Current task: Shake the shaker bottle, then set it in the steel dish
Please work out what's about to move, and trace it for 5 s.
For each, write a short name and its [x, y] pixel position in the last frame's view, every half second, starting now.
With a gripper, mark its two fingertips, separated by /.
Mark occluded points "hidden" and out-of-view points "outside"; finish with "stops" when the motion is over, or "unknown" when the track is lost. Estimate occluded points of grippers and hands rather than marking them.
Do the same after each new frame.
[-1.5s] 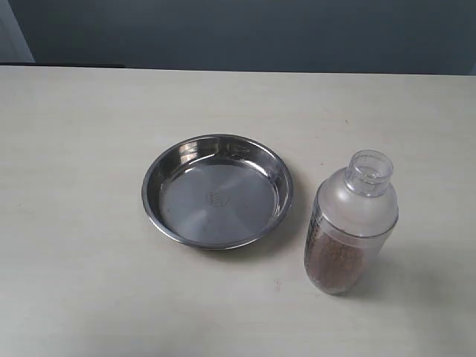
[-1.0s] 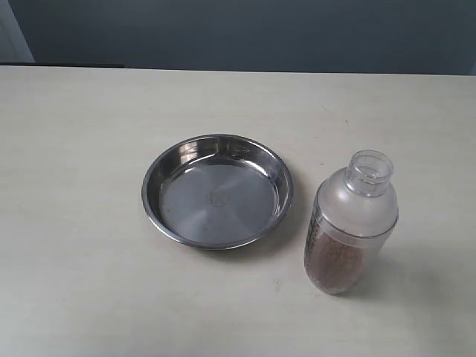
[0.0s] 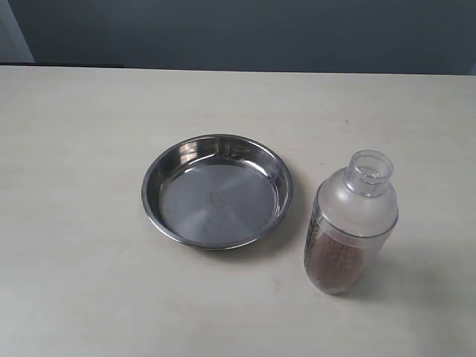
clear plastic shaker bottle: [350, 225] [350, 225] [350, 225] [350, 225] [350, 225] [350, 225] [350, 225] [350, 225] [354, 223] [357, 218] [354, 204]
black two-finger gripper: outside outside [192, 197]/[153, 115] [249, 240]/[218, 154] [308, 255]/[275, 176] [348, 251]/[312, 175] [368, 244]/[330, 170] [387, 240]/[350, 161] [398, 246]/[359, 171] [404, 240]/[366, 180] [402, 226]/[363, 167]

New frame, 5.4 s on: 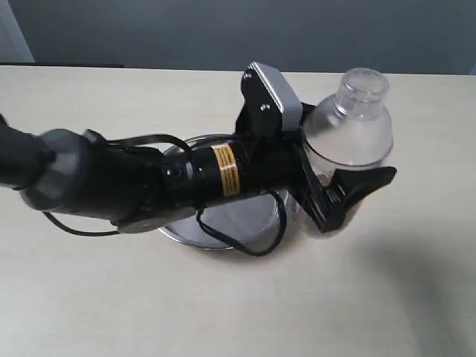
clear plastic shaker bottle: [344, 152] [153, 111] [88, 91] [54, 76] [32, 88] [29, 139] [25, 191] [28, 143] [34, 94] [33, 101] [28, 114]
black two-finger gripper: [396, 173]/[350, 119] [200, 105]/[142, 79] [131, 67]/[67, 51] [94, 38]/[25, 26] [72, 44]/[1, 33] [75, 103]/[4, 89] [77, 161]/[6, 145] [81, 119]/[5, 105] [90, 74]/[6, 63] [89, 76]/[6, 67] [79, 82]/[3, 74]

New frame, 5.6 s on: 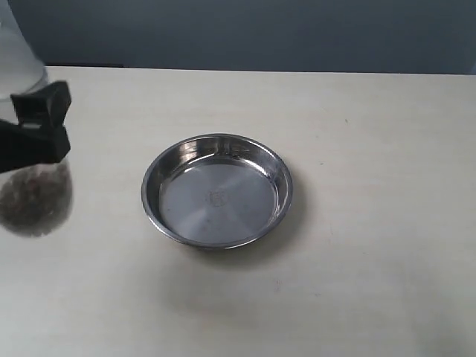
clear plastic shaker bottle: [22, 130] [17, 126] [22, 125] [26, 125] [33, 170] [0, 119] [3, 165] [19, 162] [45, 155] [32, 158] [27, 158]
black two-finger gripper: [68, 89]/[0, 82] [62, 93]/[0, 84] [67, 92]/[0, 83] [72, 91]/[0, 82] [92, 153]/[11, 138] [24, 80]/[0, 74] [45, 130]/[0, 120] [65, 124]/[0, 115] [113, 146]/[23, 134] [97, 145]/[10, 133] [88, 141]/[6, 130]

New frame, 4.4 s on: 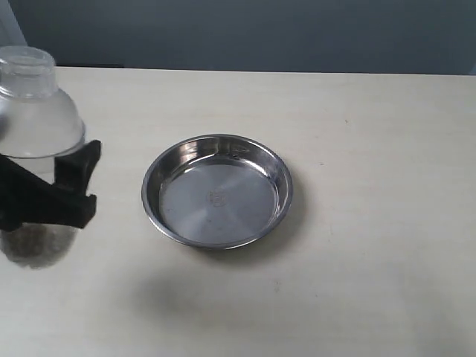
clear plastic shaker bottle: [33, 158] [28, 158] [23, 159] [20, 164] [21, 189] [23, 177] [33, 153] [31, 110] [9, 94] [13, 127] [10, 168]
black two-finger gripper: [99, 146]/[11, 134] [90, 142]/[7, 131] [81, 137]/[3, 127] [75, 139]/[1, 129] [78, 165]/[3, 152] [80, 154]/[4, 142] [95, 138]/[11, 126] [86, 96]/[13, 87] [52, 75]/[0, 67] [68, 125]/[0, 107] [62, 148]/[0, 135]

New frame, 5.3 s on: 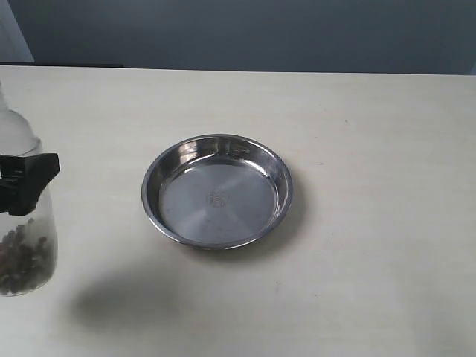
clear plastic shaker bottle: [9, 192] [6, 147] [0, 15] [0, 13] [0, 11] [0, 30] hidden [4, 38] [22, 61] [81, 84] [201, 106]
black two-finger gripper: [59, 161]/[0, 152] [47, 114]/[0, 108] outside outside outside [22, 0]/[0, 0] outside outside outside [126, 52]/[52, 40] [245, 101]/[182, 86]

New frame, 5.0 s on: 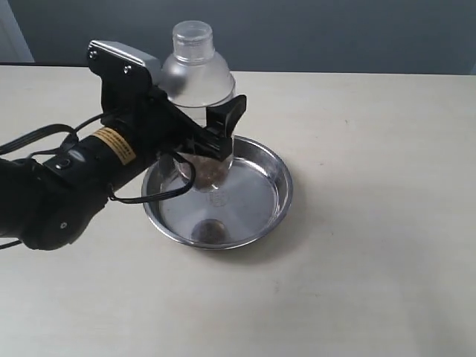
clear plastic shaker bottle: [201, 106] [211, 125] [217, 139] [220, 143] [221, 144] [221, 144] [226, 146] stops
black two-finger gripper: [245, 101]/[182, 86] [252, 118]/[193, 102] [257, 131]/[201, 115] [260, 138]/[204, 120] [261, 139]/[205, 120] [261, 139]/[205, 120] [265, 140]/[209, 119] [265, 130]/[208, 107] [265, 121]/[206, 94] [265, 107]/[204, 77] [264, 90]/[200, 57]

